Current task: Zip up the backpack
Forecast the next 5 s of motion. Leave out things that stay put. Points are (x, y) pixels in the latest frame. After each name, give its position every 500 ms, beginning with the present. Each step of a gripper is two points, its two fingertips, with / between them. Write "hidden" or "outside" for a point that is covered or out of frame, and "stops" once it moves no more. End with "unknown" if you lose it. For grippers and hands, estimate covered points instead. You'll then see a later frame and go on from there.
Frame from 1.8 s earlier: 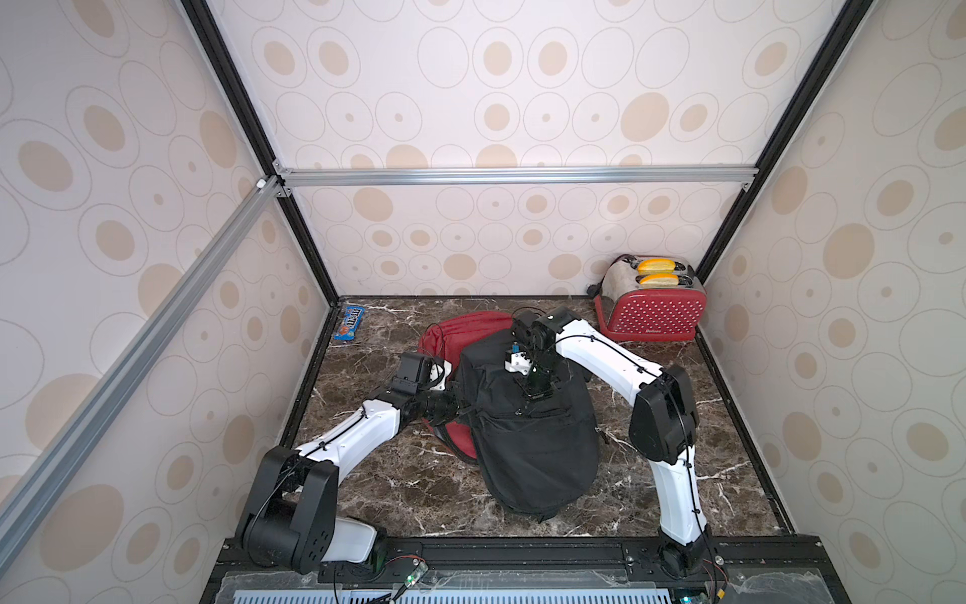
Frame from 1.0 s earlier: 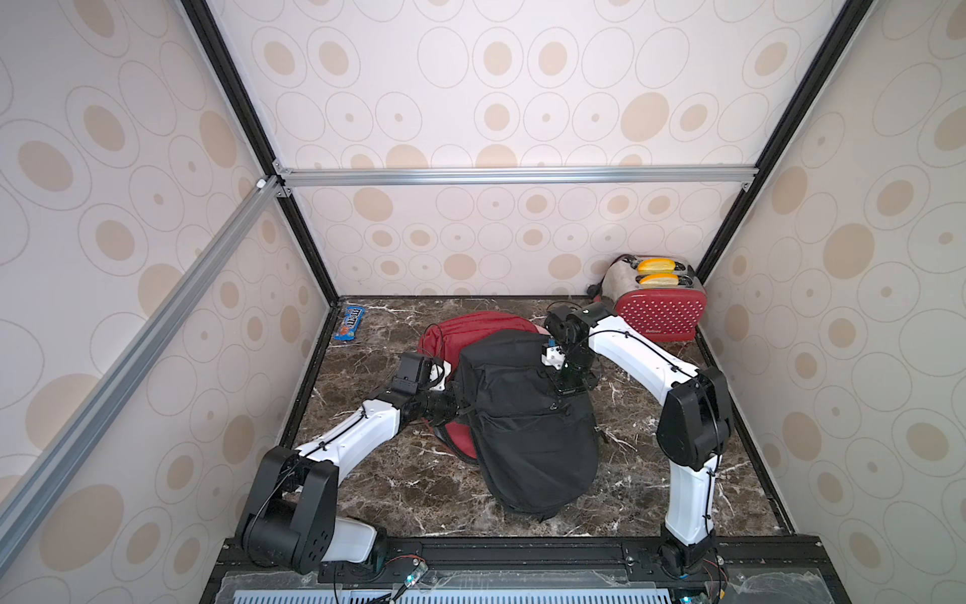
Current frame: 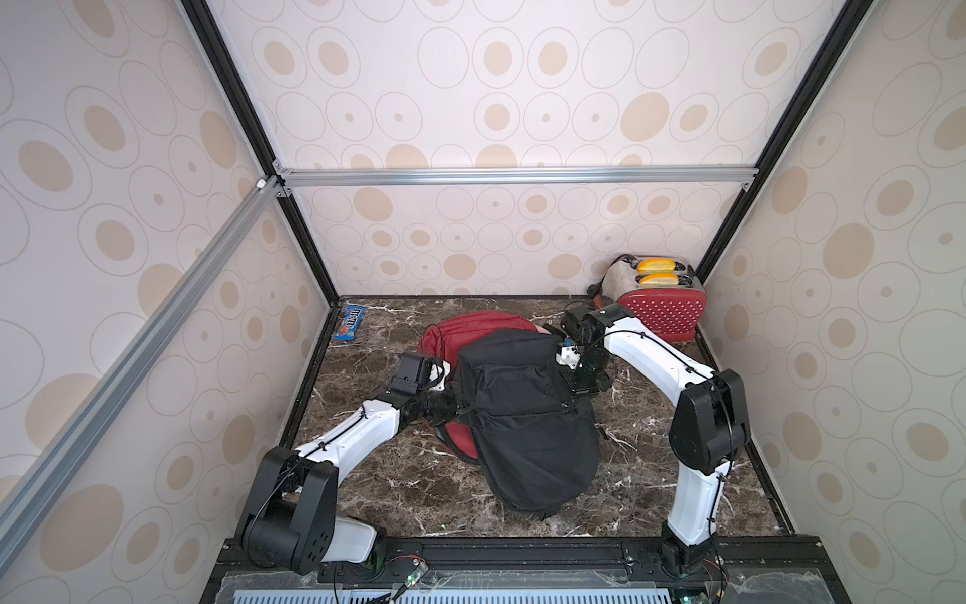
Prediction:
black backpack: (527, 420) (527, 420) (527, 420) (522, 405) (513, 365) (507, 381) stops
left gripper: (463, 406)/(462, 412) (463, 406)/(462, 412) (463, 406)/(462, 412) (461, 385)/(460, 391) (457, 349)/(455, 355) (445, 381)/(444, 387) (453, 419)/(452, 425) (460, 431)/(458, 437) (465, 416)/(464, 422) (446, 396)/(445, 402) (438, 408)/(436, 414)
right gripper: (574, 394)/(578, 396) (574, 384)/(577, 387) (577, 373)/(578, 377) (576, 361)/(577, 366) (577, 335)/(578, 340) (571, 350)/(573, 355) (568, 357)/(569, 362) (568, 358)/(569, 362) (569, 357)/(570, 361) (572, 356)/(574, 360) (571, 365)/(572, 370)

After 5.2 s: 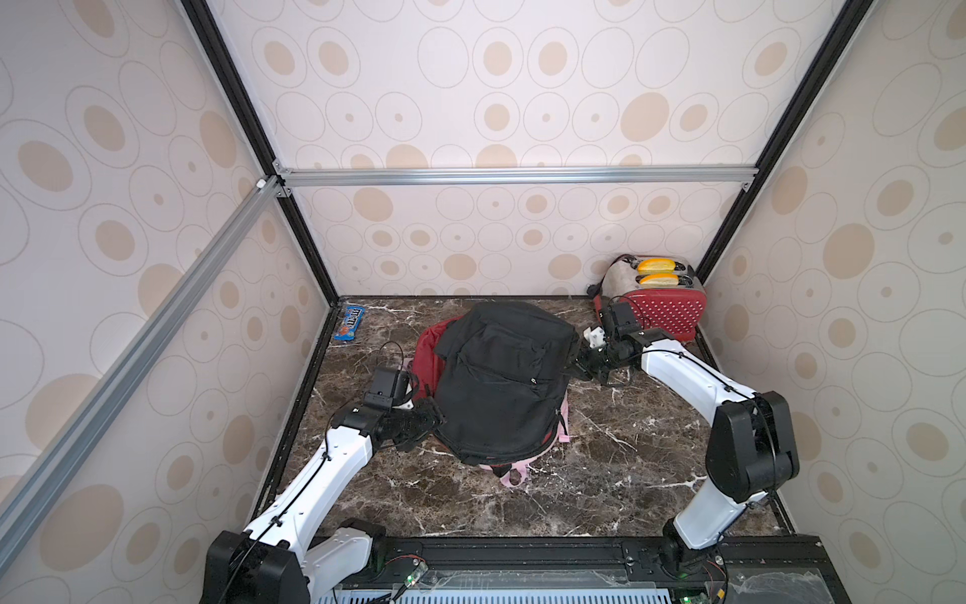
left gripper: (438, 418)/(436, 424) (443, 411)/(442, 417) (449, 404)/(447, 410) (454, 391)/(453, 397) (455, 394)/(453, 400) (451, 394)/(450, 400) stops
right gripper: (571, 365)/(572, 370) (572, 362)/(573, 366) (573, 358)/(574, 363) (576, 357)/(577, 362) (578, 355)/(579, 360) (592, 381)/(595, 388) (611, 418)/(616, 426) (574, 418)/(578, 424) (563, 415)/(568, 421) (554, 410)/(558, 416) (552, 409)/(557, 415)

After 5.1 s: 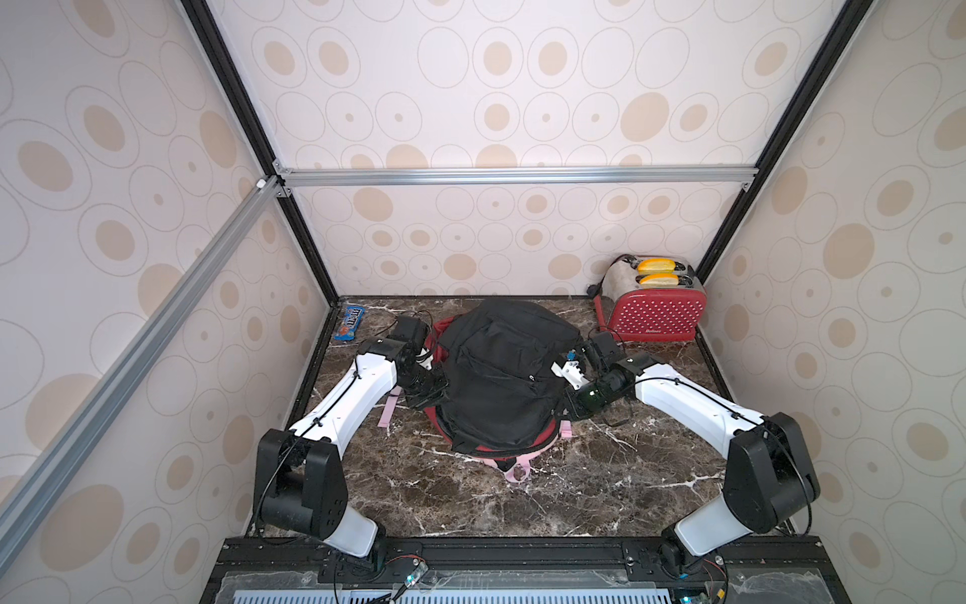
left gripper: (447, 388)/(445, 394) (448, 387)/(446, 393) (448, 385)/(447, 391) (444, 403)/(443, 409) (451, 419)/(450, 426) (462, 425)/(460, 431) (466, 418)/(464, 424) stops
right gripper: (552, 409)/(557, 415) (554, 416)/(558, 421) (555, 423)/(560, 427) (550, 422)/(555, 427) (546, 418)/(551, 422) (545, 415)/(549, 420) (549, 418)/(554, 422) (551, 420)/(555, 423) (543, 421)/(548, 424) (533, 423)/(537, 426) (524, 424)/(528, 427)

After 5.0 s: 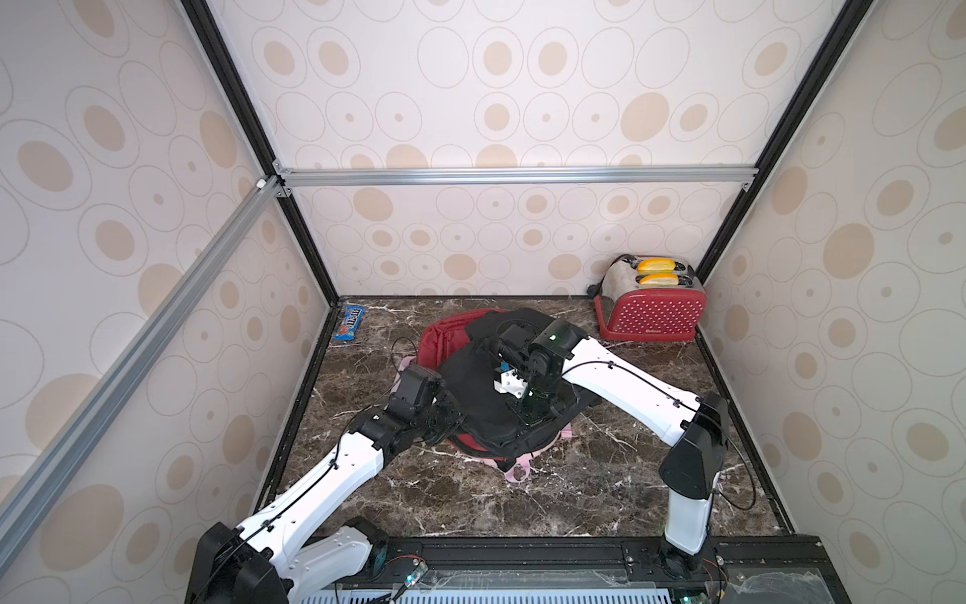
black backpack: (516, 384) (519, 388) (522, 392) (524, 394) (526, 396) (527, 397) (525, 397) (524, 349) (507, 350) (501, 352) (498, 354)
left gripper: (463, 417)/(462, 423) (464, 419)/(463, 425) (465, 421)/(463, 427) (462, 422)/(461, 428) (459, 424)/(458, 430) (457, 424)/(456, 430) (457, 424)/(456, 430) (460, 396)/(459, 402) (457, 393)/(455, 399) stops
right gripper: (524, 424)/(528, 427) (516, 433)/(521, 436) (509, 441)/(513, 444) (541, 423)/(546, 428) (584, 398)/(589, 406) (613, 381)/(617, 391) (601, 387)/(604, 393) (605, 323)/(608, 329) (580, 314)/(583, 322) (551, 371)/(556, 379) (524, 434)/(532, 444)

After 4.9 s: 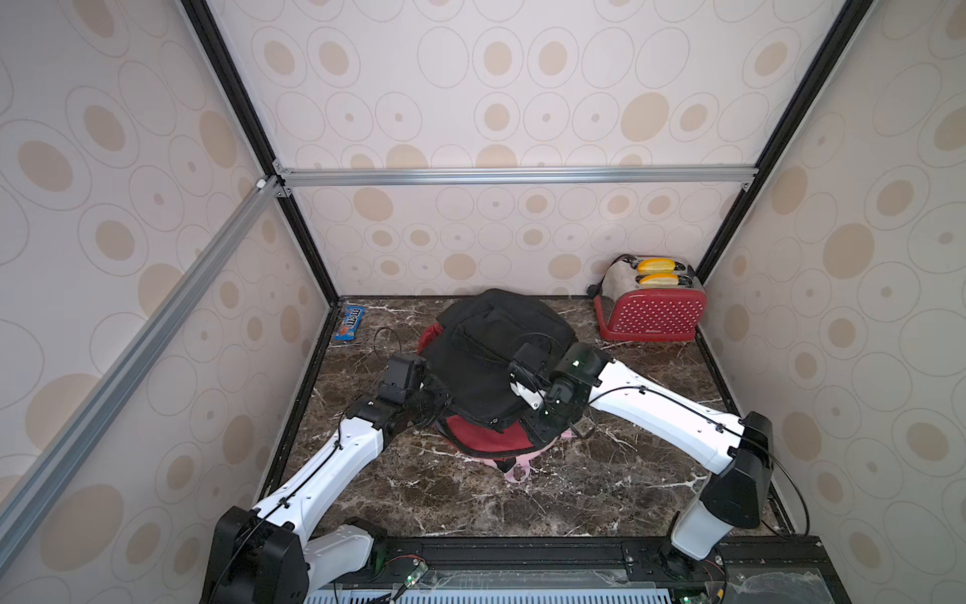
left gripper: (451, 394)/(450, 400) (451, 379)/(450, 385) (451, 377)/(450, 384) (452, 377)/(450, 383) (453, 376)/(451, 382) (454, 375)/(452, 381) stops
right gripper: (525, 433)/(533, 442) (519, 439)/(529, 452) (505, 437)/(518, 452) (503, 432)/(516, 446) (504, 428)/(515, 440) (511, 426)/(521, 438) (506, 425)/(516, 438) (500, 422)/(510, 434) (506, 414)/(513, 425) (509, 414)/(514, 422) (503, 419)/(508, 426)

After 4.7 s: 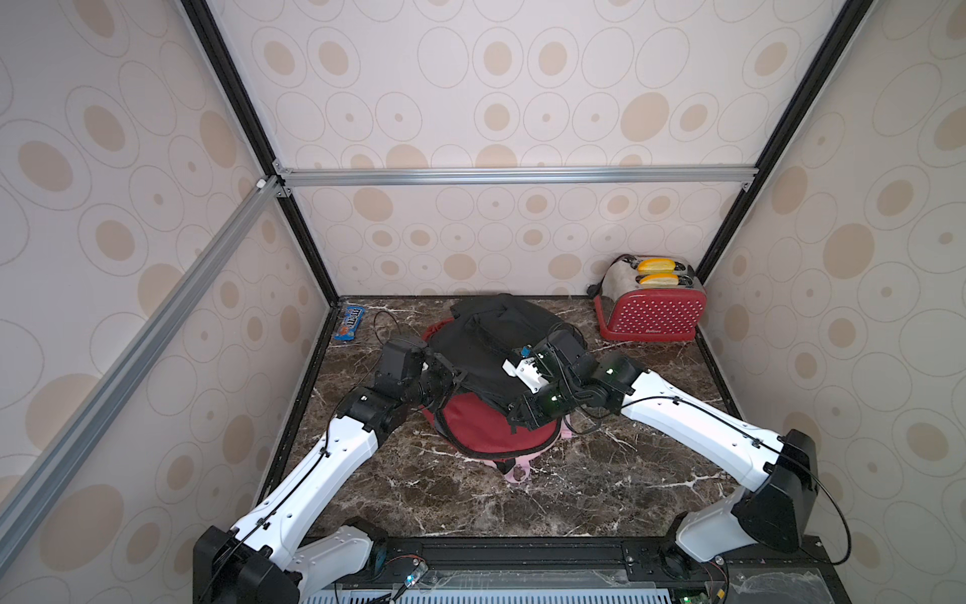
black backpack: (504, 352) (506, 355) (512, 365) (513, 367) (514, 368) (518, 371) stops
right gripper: (509, 417)/(513, 424) (500, 421)/(504, 427) (492, 409)/(497, 415) (480, 398)/(485, 403) (484, 398)/(489, 403) (494, 403)/(498, 408) (503, 408)/(507, 412) (505, 407)/(509, 411) (505, 405)/(509, 410) (501, 403)/(506, 407) (490, 398)/(494, 402)

